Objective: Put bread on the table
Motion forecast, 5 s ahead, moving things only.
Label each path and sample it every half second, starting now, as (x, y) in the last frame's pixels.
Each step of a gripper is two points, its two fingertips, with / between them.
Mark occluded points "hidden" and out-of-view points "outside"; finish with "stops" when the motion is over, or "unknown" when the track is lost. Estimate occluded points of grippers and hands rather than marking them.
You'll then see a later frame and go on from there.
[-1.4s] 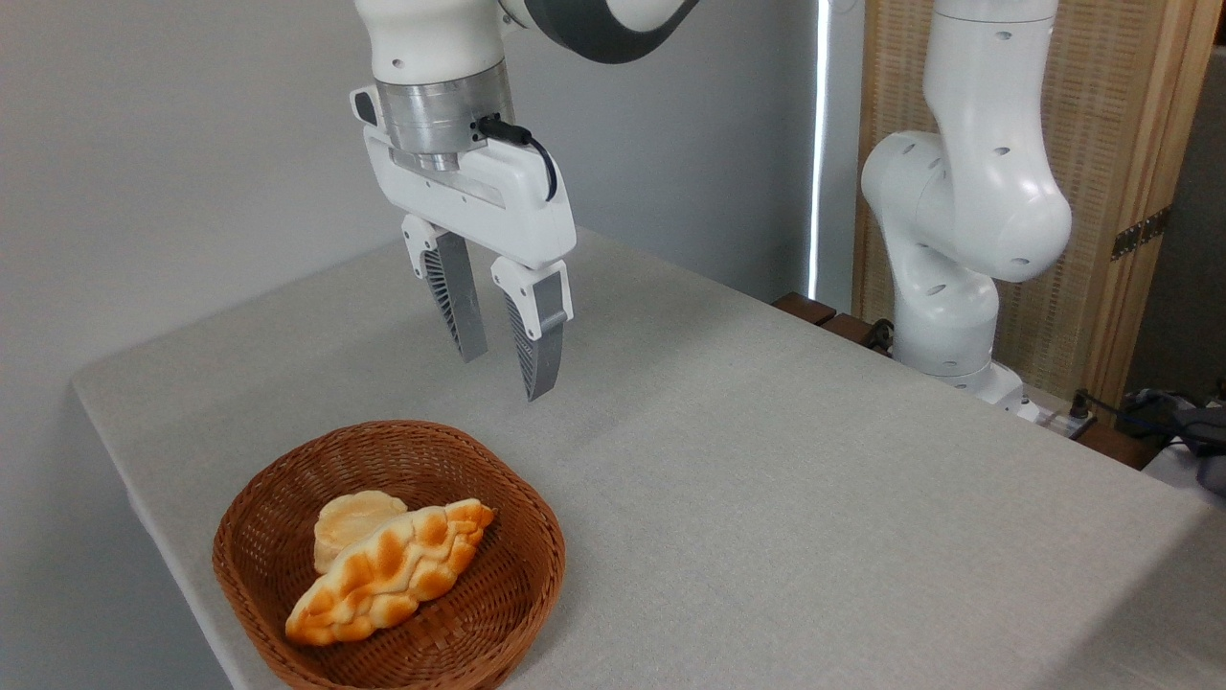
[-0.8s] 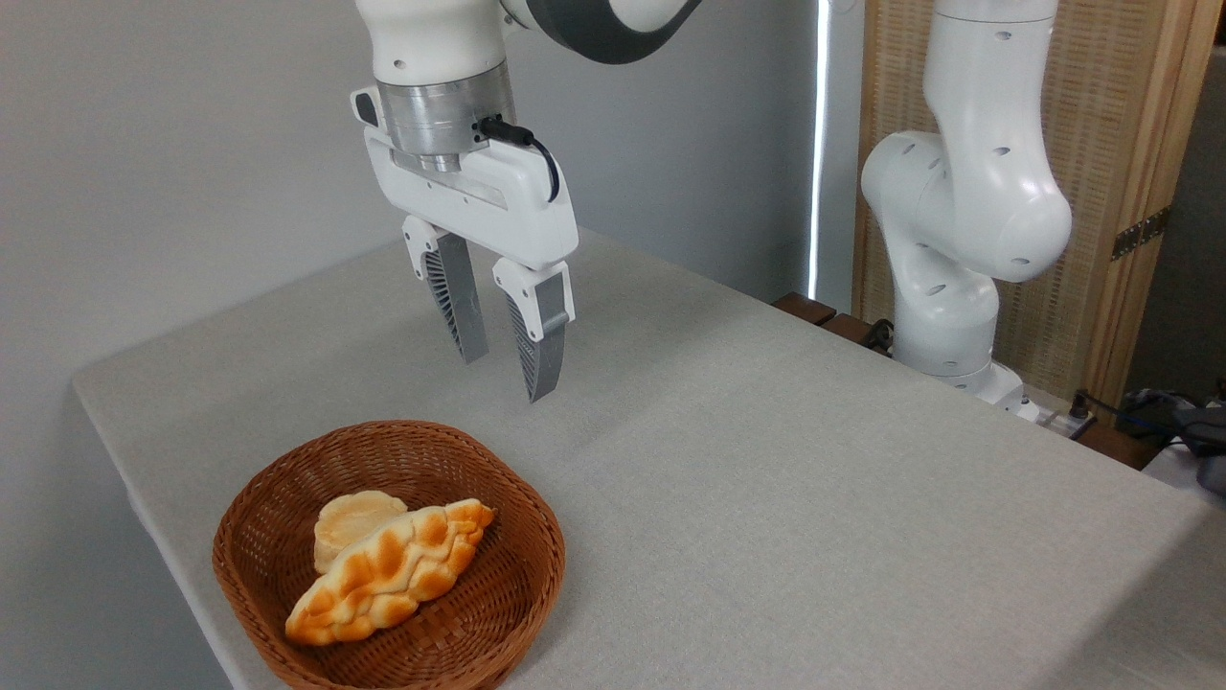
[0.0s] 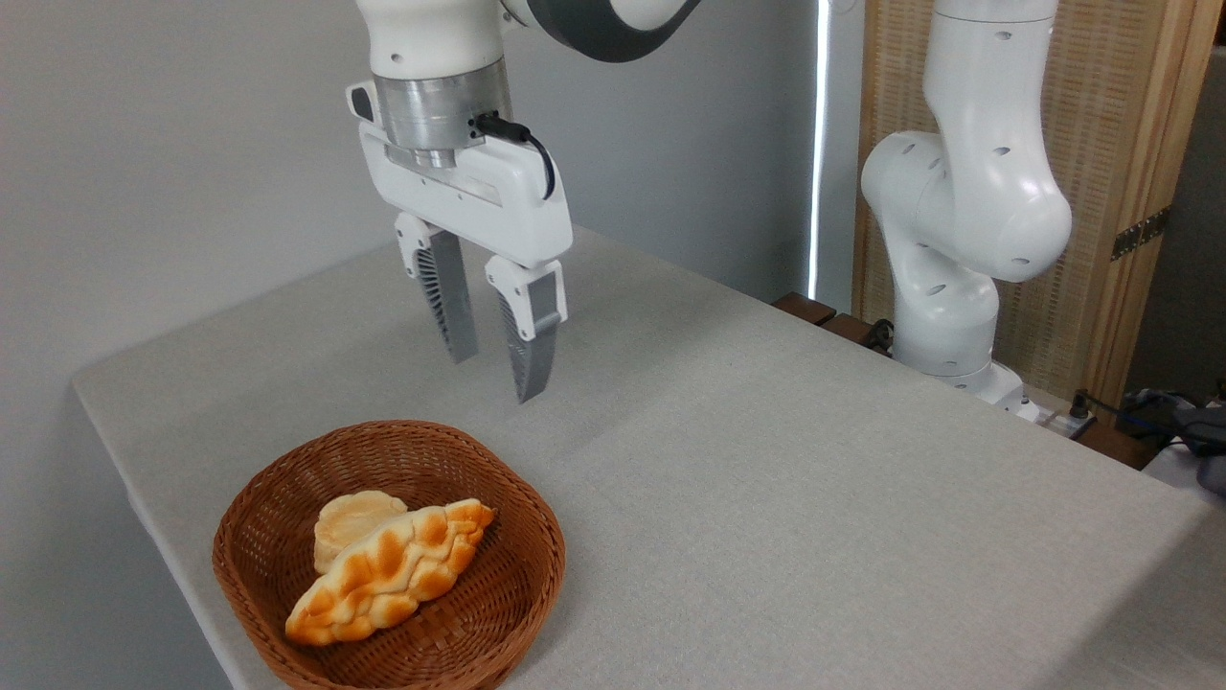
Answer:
long braided bread: (389, 573) (389, 573) (389, 573) (389, 573) (389, 575) (386, 575) (380, 546) (426, 462) (537, 426) (606, 404) (617, 410)
robot gripper: (466, 358)/(531, 399) (408, 429)/(470, 473) (363, 492)/(422, 540) (367, 525)/(424, 576) (374, 547)/(418, 590) (378, 552)/(403, 576) (374, 523)/(395, 546) (420, 441)/(441, 461) (526, 411)/(549, 428) (592, 392)/(615, 408) (580, 388)/(609, 408)

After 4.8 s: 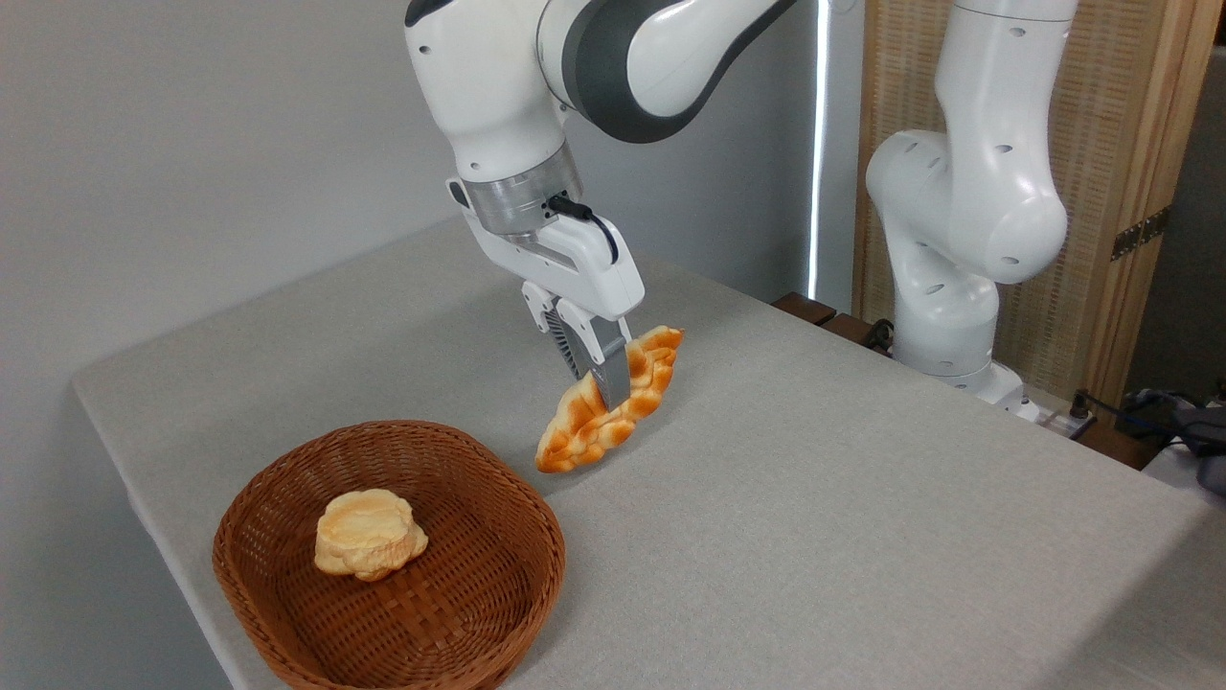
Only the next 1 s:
long braided bread: (609, 402) (628, 422) (646, 441)
robot gripper: (596, 391)/(619, 406) (557, 385)/(593, 410) (518, 378)/(568, 413)

